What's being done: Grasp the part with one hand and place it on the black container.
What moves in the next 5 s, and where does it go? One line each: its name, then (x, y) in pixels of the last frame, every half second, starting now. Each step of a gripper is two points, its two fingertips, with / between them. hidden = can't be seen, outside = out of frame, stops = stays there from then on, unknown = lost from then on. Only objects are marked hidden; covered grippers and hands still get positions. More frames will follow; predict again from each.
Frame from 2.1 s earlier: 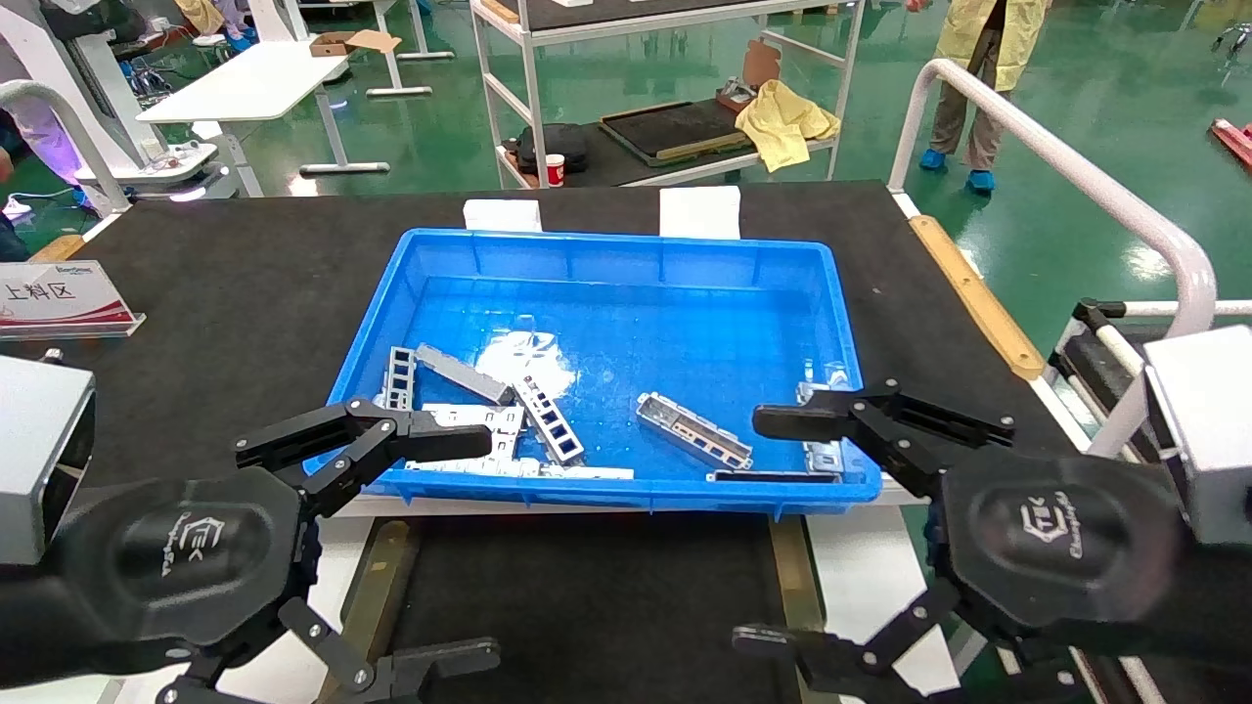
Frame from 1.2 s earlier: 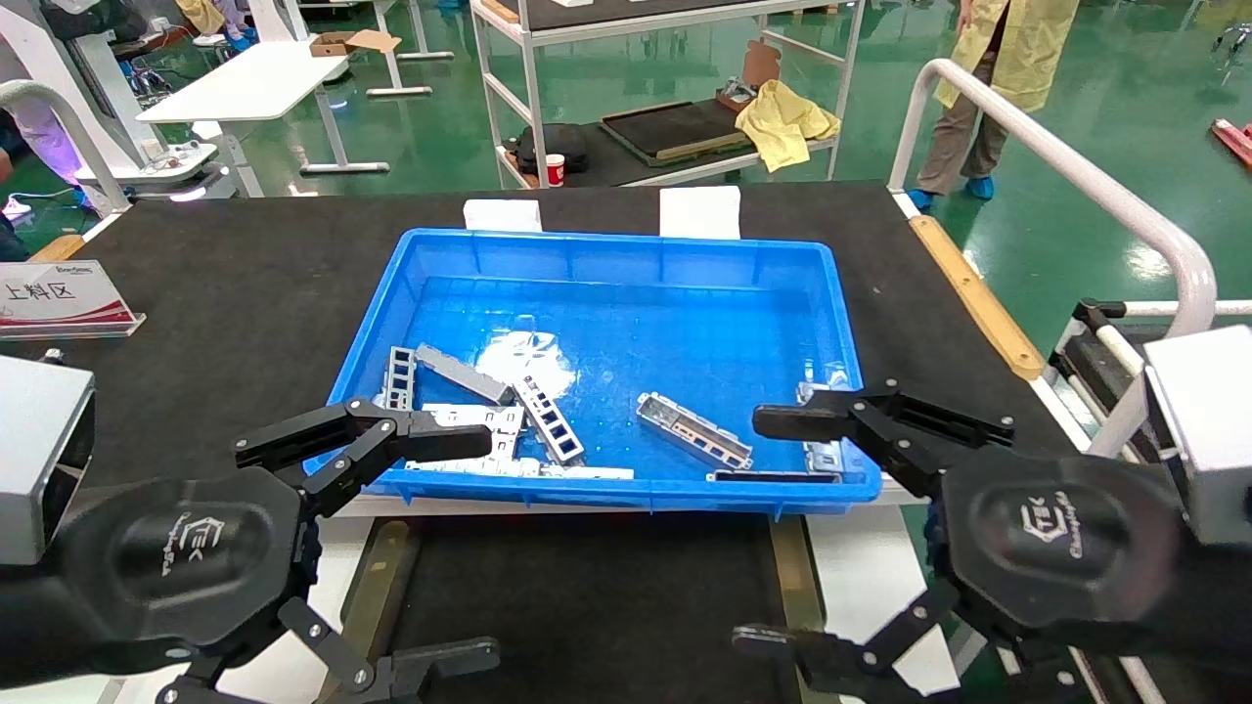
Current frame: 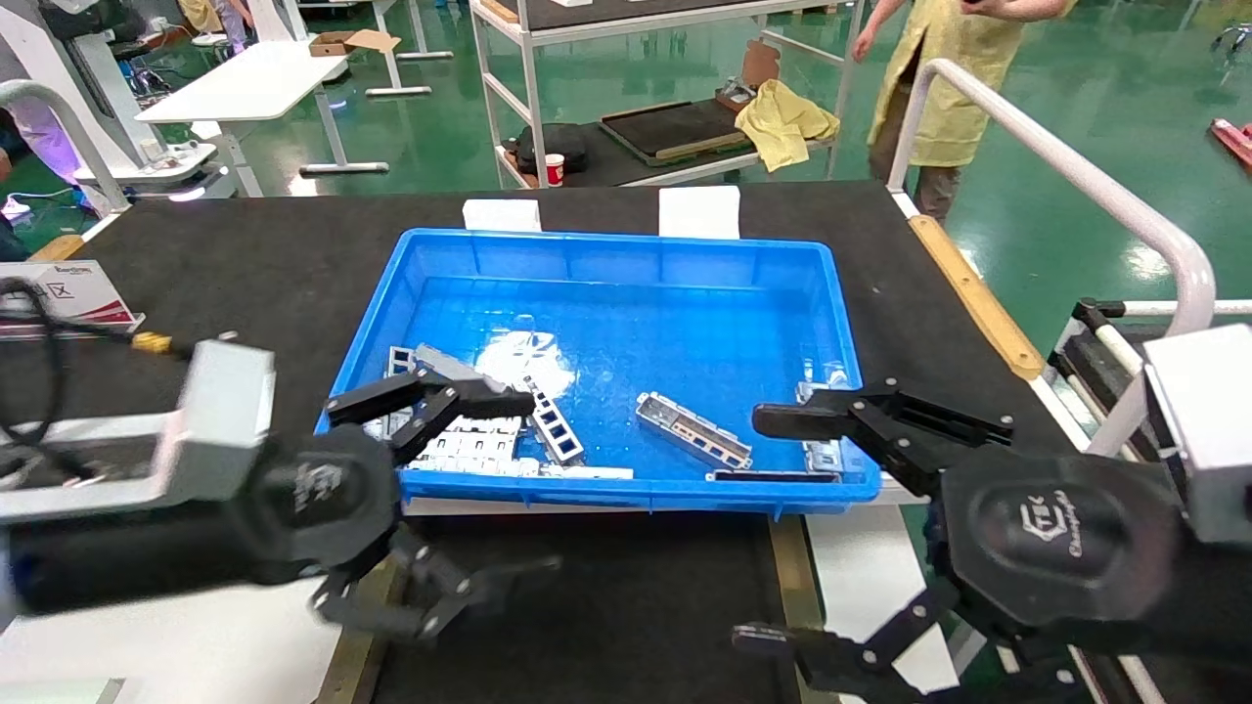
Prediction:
slotted metal bracket: (694, 430) (694, 430) (694, 430) (694, 430) (694, 432) (694, 440) (698, 454) (698, 438) (692, 424) (691, 413) (694, 342)
robot's left gripper: (548, 527)/(529, 403) (616, 395)/(586, 307) (632, 353)/(598, 284) (648, 375)/(617, 308) (667, 410)/(638, 343) (669, 429)/(640, 364) (677, 445)/(649, 381) (678, 438)/(655, 387) (672, 426)/(660, 402) (664, 413)/(660, 405) (674, 349)/(669, 342)
robot's right gripper: (817, 618)/(819, 449) (817, 618)/(819, 449) (817, 618)/(819, 449) (817, 618)/(819, 449) (817, 618)/(819, 449) (817, 618)/(819, 449) (814, 614)/(816, 451) (798, 588)/(802, 467) (785, 548)/(787, 497) (783, 527)/(783, 515) (783, 526)/(783, 517)

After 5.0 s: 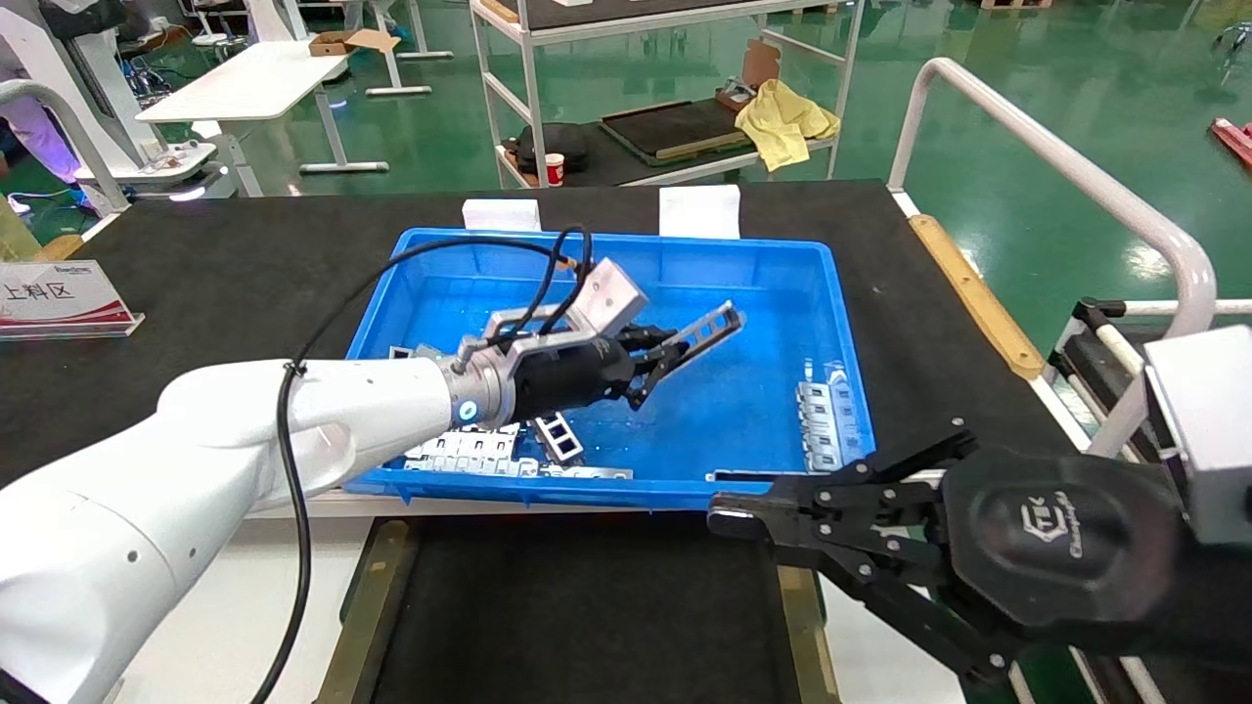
slotted metal bracket: (694, 342) (739, 366) (730, 608) (713, 640) (696, 673) (663, 643) (629, 613) (608, 596) stops
robot's left gripper: (674, 349)/(669, 342) (724, 394)/(720, 386) (698, 594)/(697, 582) outside (671, 689)/(665, 684) (629, 639)/(623, 638) (611, 602)/(605, 603) (602, 606)/(596, 608) (600, 608)/(591, 611) (615, 596)/(587, 598) (649, 657)/(598, 630)
robot's right gripper: (783, 526)/(783, 517) (783, 526)/(783, 517) (783, 526)/(783, 517) (783, 526)/(783, 517) (783, 526)/(783, 517) (783, 526)/(783, 517) (783, 526)/(783, 517) (783, 526)/(783, 517) (783, 533)/(784, 510) (788, 562)/(791, 486) (806, 602)/(809, 458)

